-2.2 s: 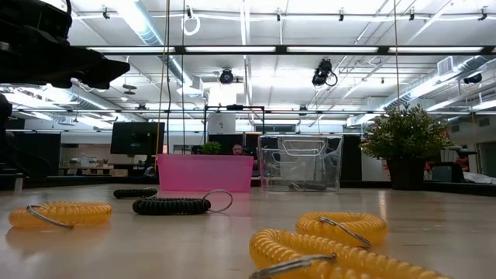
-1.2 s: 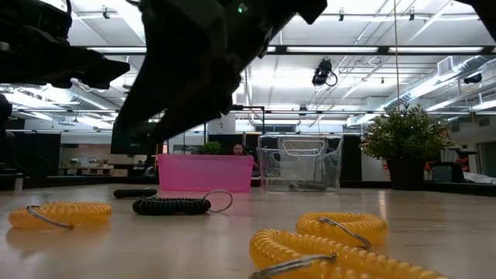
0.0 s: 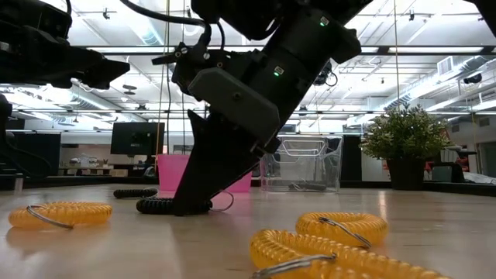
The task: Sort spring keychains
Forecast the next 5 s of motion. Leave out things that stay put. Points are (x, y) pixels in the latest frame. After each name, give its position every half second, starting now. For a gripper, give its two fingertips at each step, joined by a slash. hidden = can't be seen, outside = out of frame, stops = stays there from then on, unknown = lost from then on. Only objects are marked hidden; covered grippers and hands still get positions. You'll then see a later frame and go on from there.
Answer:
black spring keychain: (177, 205) (184, 201) (188, 159) (179, 136) (179, 189) stops
robot's right gripper: (182, 217)/(201, 206) (197, 213)/(198, 213) (185, 154)/(186, 154) (200, 36)/(201, 36) (215, 24)/(215, 24) (215, 25)/(215, 25) outside outside outside outside (293, 60)/(290, 79)

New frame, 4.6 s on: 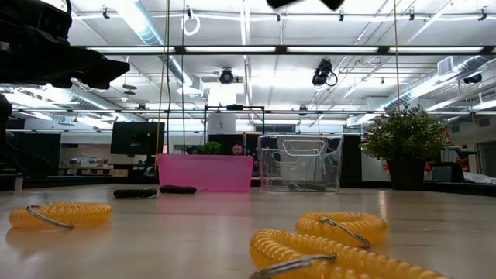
orange spring keychain: (342, 229) (341, 227) (341, 226) (331, 212) (283, 152) (235, 93) (223, 86) (221, 88) (218, 87) (219, 87) hidden
robot's right gripper: outside/(272, 5) (295, 81)/(292, 98) (335, 236)/(319, 217) (355, 239)/(352, 238) (270, 114)/(270, 114) (228, 71)/(229, 71) (227, 83)/(228, 83) (226, 84)/(226, 84) (220, 83)/(220, 83) (222, 85)/(224, 85) (219, 86)/(229, 87)

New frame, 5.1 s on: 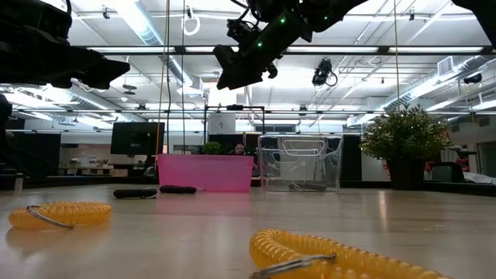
orange spring keychain: (341, 266) (341, 266) (341, 266) (341, 266) (341, 266) (341, 266) (341, 266) (324, 256) (284, 229) (265, 207) (253, 192)
robot's right gripper: (218, 86)/(229, 87) (209, 80)/(221, 82) (191, 55)/(205, 63) outside/(187, 13) outside outside outside (296, 176)/(286, 179) (317, 269)/(306, 245) (309, 262)/(308, 259) (262, 193)/(263, 192)

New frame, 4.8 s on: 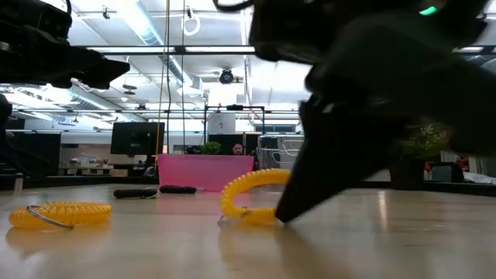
orange spring keychain: (261, 198) (240, 183) (228, 166) (224, 147) (218, 130) (216, 127) (219, 140) hidden hidden hidden hidden
robot's right gripper: (276, 211)/(277, 209) (252, 191)/(253, 190) (236, 159)/(237, 158) (227, 143)/(228, 142) (226, 134)/(226, 133) (222, 131)/(223, 130) (224, 132)/(226, 130) (221, 131)/(228, 126) (226, 97)/(232, 89) (238, 107)/(246, 104) (307, 46)/(308, 56)

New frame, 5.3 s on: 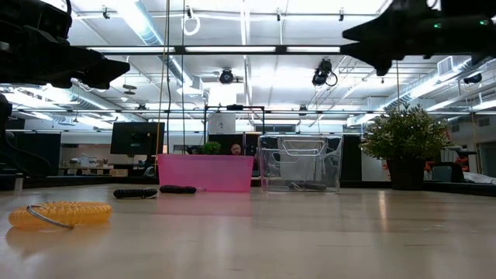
robot's left gripper: (129, 79)/(104, 73) (129, 79)/(104, 73) (129, 79)/(104, 73) (129, 79)/(104, 73) (129, 79)/(104, 73) (129, 79)/(104, 73) (129, 79)/(104, 73) (129, 47)/(105, 33) outside outside (36, 22)/outside
robot's right gripper: (341, 35)/(338, 48) outside/(371, 17) outside/(396, 17) outside/(398, 18) (394, 39)/(386, 51) (390, 77)/(383, 82) stops

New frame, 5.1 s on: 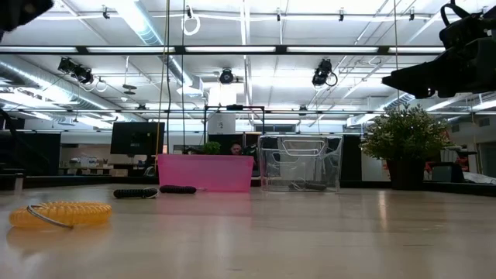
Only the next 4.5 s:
robot's left gripper: (17, 41)/outside outside outside outside outside outside outside outside outside (13, 187)/(13, 187)

